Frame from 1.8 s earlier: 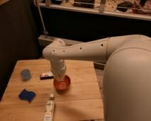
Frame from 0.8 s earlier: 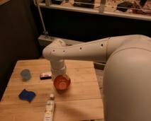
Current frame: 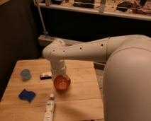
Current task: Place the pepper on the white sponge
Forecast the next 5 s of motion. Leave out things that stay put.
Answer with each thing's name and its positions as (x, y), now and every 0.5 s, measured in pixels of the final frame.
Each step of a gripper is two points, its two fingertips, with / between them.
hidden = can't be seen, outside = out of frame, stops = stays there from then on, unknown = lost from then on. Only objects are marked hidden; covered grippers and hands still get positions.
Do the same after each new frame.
robot's right gripper: (53, 79)/(67, 78) (53, 79)/(67, 78) (52, 70)/(66, 68) (51, 60)/(64, 57) (50, 57)/(62, 53) (52, 59)/(63, 55) (51, 64)/(61, 60) (51, 67)/(61, 63) (50, 69)/(60, 65) (54, 69)/(58, 67) (54, 66)/(55, 66)

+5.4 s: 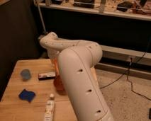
orange toy carrot: (56, 65) (52, 65) (43, 69) (37, 75) (32, 82) (28, 86) (25, 89) (25, 91) (26, 92) stops
robot's right gripper: (55, 61)/(56, 61) (48, 63)/(49, 62) (39, 67)/(40, 66) (34, 73)/(34, 73) (29, 80)/(30, 79) (23, 85)/(24, 84) (19, 87)/(20, 86) (19, 89)/(20, 88) (22, 90)/(22, 89) stops

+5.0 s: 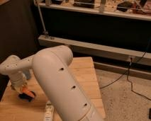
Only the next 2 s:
orange toy carrot: (26, 92) (26, 93) (26, 93) (25, 95) (24, 97)
robot's right gripper: (21, 90)/(22, 89) (22, 92)/(23, 90) (18, 98)/(26, 89) (15, 99)/(27, 85) (15, 99)/(27, 85)

